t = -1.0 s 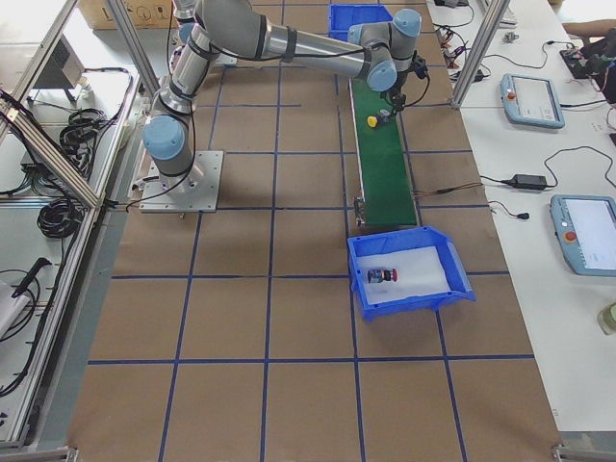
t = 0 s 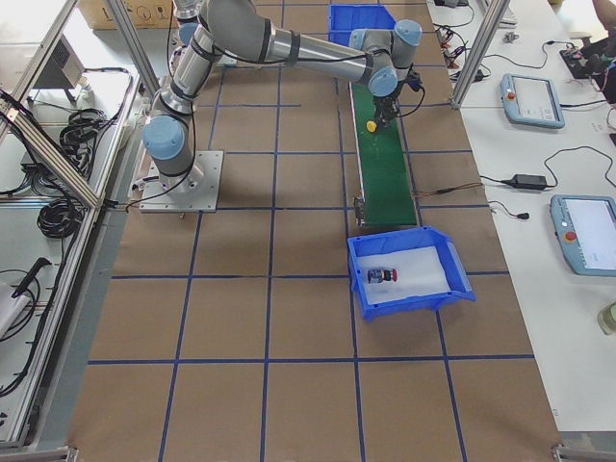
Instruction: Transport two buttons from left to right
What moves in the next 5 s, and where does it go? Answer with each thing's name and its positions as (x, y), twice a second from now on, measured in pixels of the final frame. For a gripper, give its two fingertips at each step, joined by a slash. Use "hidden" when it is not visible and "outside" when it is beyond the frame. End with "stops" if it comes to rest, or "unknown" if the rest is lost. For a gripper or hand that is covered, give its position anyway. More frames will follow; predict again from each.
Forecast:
yellow push button: (378, 122) (384, 119) (388, 129) (389, 167) (391, 207) (409, 229) (429, 249) (423, 263) (417, 276) (415, 273) (413, 272)
robot's right gripper: (376, 118)/(381, 125) (382, 111)/(387, 118) (387, 119)/(392, 128) (380, 166)/(386, 176) (390, 204)/(395, 215) (417, 231)/(424, 242) (428, 248)/(435, 259) (423, 263)/(429, 274) (416, 268)/(421, 280) (414, 265)/(419, 276) (415, 258)/(422, 275)

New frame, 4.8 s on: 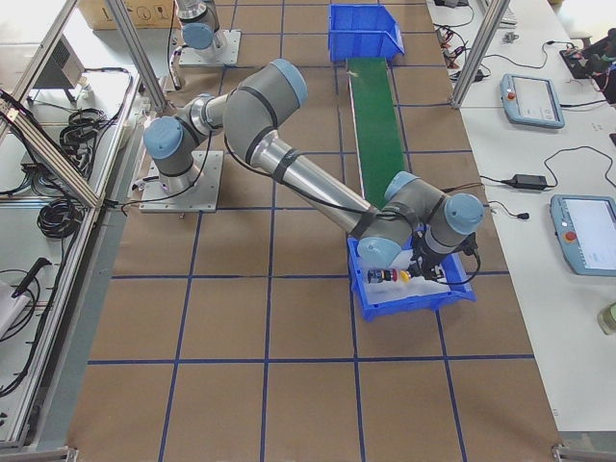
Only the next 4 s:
robot's right gripper: (415, 262)/(420, 274) (415, 250)/(425, 274) (422, 191)/(436, 213) (424, 102)/(438, 120) (401, 58)/(417, 76) (373, 53)/(388, 69) (353, 52)/(359, 70) (349, 57)/(353, 75) (345, 57)/(349, 76)

